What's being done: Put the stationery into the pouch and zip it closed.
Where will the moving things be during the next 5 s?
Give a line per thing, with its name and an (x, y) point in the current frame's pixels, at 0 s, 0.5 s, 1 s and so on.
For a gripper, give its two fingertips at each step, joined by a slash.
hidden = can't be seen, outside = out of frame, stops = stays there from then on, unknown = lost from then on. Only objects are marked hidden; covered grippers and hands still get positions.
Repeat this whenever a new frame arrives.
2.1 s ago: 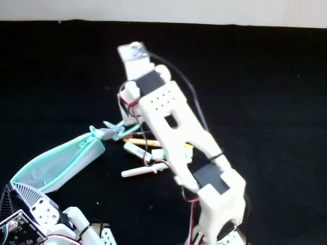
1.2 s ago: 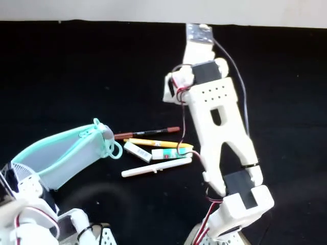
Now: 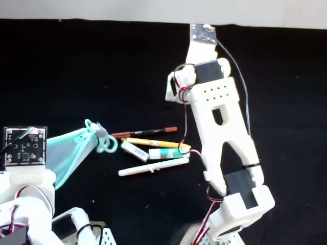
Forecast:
mint mesh zipper pouch: (58, 158) (71, 143) (78, 124) (81, 111) (86, 101) (87, 99) (86, 99) (76, 86) (71, 90) stops
white and green glue stick: (170, 153) (170, 153) (170, 153) (170, 153) (170, 153) (170, 153) (170, 153) (170, 153) (165, 153) (165, 153) (162, 151)
left gripper: (25, 166)/(30, 165) (41, 155)/(46, 155) (52, 135)/(57, 136) (57, 118)/(62, 119) (57, 105)/(61, 106) (54, 101)/(59, 103) (53, 100)/(58, 103) (43, 89)/(48, 92) (40, 93)/(44, 96) stops
right gripper: (179, 101)/(198, 103) (179, 101)/(198, 103) (178, 105)/(198, 105) (179, 120)/(198, 117) (179, 134)/(197, 128) (179, 138)/(195, 130) (174, 144)/(188, 133) (171, 155)/(181, 141) (161, 160)/(171, 142) (159, 159)/(165, 142) (156, 154)/(161, 143)

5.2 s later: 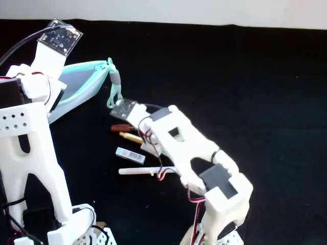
mint mesh zipper pouch: (70, 90) (69, 91) (67, 93) (65, 94) (61, 94) (57, 93) (54, 92) (54, 94) (54, 92) (54, 91) (54, 89)
yellow pen: (152, 144) (154, 92) (125, 66) (96, 40) (72, 34) (54, 40) (57, 51) hidden hidden hidden hidden
white and green glue stick: (160, 151) hidden hidden (89, 57) (77, 60) (59, 64) (55, 68) hidden hidden hidden hidden
left gripper: (40, 93)/(44, 96) (40, 97)/(44, 100) (41, 100)/(45, 102) (42, 103)/(46, 105) (39, 105)/(44, 106) (35, 105)/(40, 106) (33, 104)/(38, 105) stops
right gripper: (155, 152)/(160, 143) (159, 107)/(170, 101) (125, 75)/(139, 73) (92, 44)/(109, 46) (65, 38)/(84, 41) (45, 47)/(64, 49) (43, 51)/(68, 50) (44, 52)/(75, 47) (66, 78)/(92, 71) (94, 110)/(113, 101) (122, 143)/(134, 130)

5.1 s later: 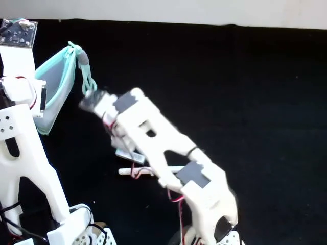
mint mesh zipper pouch: (54, 88) (56, 89) (57, 90) (57, 90) (59, 90) (62, 91) (64, 92) stops
eraser with barcode: (130, 156) hidden hidden (127, 111) (106, 53) (85, 49) (72, 47) hidden hidden hidden hidden
left gripper: (32, 105)/(37, 106) (34, 106)/(39, 107) (36, 107)/(41, 108) (36, 108)/(41, 109) (37, 107)/(42, 109) (39, 107)/(44, 108) stops
right gripper: (128, 150)/(138, 136) (127, 157)/(134, 145) (128, 156)/(133, 147) (119, 109)/(129, 102) (95, 47)/(109, 42) (74, 41)/(88, 37) (69, 34)/(82, 30) (87, 24)/(100, 21) (106, 15)/(118, 11) (126, 64)/(135, 57) (148, 151)/(152, 140)

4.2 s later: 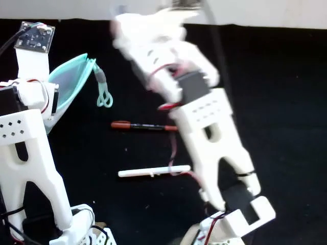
white pen: (154, 171) (154, 171) (154, 171) hidden (153, 173) (153, 173) (153, 173) hidden hidden hidden (101, 38)
right gripper: (113, 11)/(125, 7) (135, 99)/(142, 90) (151, 170)/(155, 158) (146, 176)/(149, 165) (145, 174)/(148, 163) (144, 173)/(147, 164) (143, 178)/(145, 170) (141, 165)/(143, 159) (139, 141)/(143, 136) (132, 100)/(138, 97) (95, 13)/(109, 14)

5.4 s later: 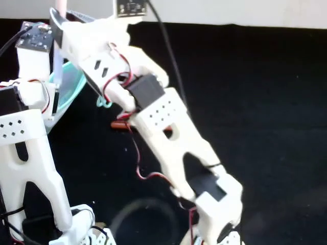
mint mesh zipper pouch: (65, 92) (67, 91) (65, 90) (64, 91) (65, 91) (65, 91) (63, 89) (57, 88) (49, 87) stops
white pen: (59, 35) (65, 31) (68, 41) (73, 58) hidden hidden hidden hidden hidden hidden hidden
left gripper: (41, 107)/(45, 108) (43, 106)/(48, 108) (41, 106)/(46, 107) (41, 105)/(46, 107) (41, 105)/(46, 107) (41, 105)/(46, 107) (39, 106)/(44, 107) (33, 105)/(38, 106) (26, 104)/(31, 104) stops
right gripper: (52, 9)/(67, 11) (56, 6)/(71, 8) (59, 17)/(73, 17) (68, 39)/(81, 37) (71, 69)/(87, 63) (122, 43)/(140, 37) (157, 68)/(171, 61) (148, 112)/(159, 102) (132, 129)/(141, 118) (129, 132)/(136, 123) (128, 132)/(134, 123)

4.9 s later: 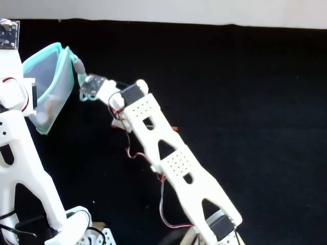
mint mesh zipper pouch: (48, 87) (48, 87) (48, 87) (48, 87) (57, 88) (65, 88) (66, 89) (63, 89) (56, 89) stops
brown and black marker: (144, 127) (144, 127) (144, 127) (141, 131) (143, 93) (114, 51) (82, 41) (70, 49) (71, 68) hidden hidden
left gripper: (25, 104)/(29, 104) (25, 104)/(29, 104) (25, 104)/(29, 104) (25, 104)/(29, 104) (34, 103)/(38, 104) (42, 101)/(46, 102) (43, 101)/(48, 102) (40, 101)/(45, 102) (33, 102)/(38, 103) stops
right gripper: (129, 132)/(134, 124) (127, 129)/(134, 119) (125, 133)/(133, 121) (125, 132)/(130, 124) (134, 90)/(140, 87) (105, 37)/(118, 36) (71, 19)/(85, 20) (61, 31)/(73, 30) (64, 58)/(74, 55) (92, 43)/(104, 40) (121, 28)/(135, 25)

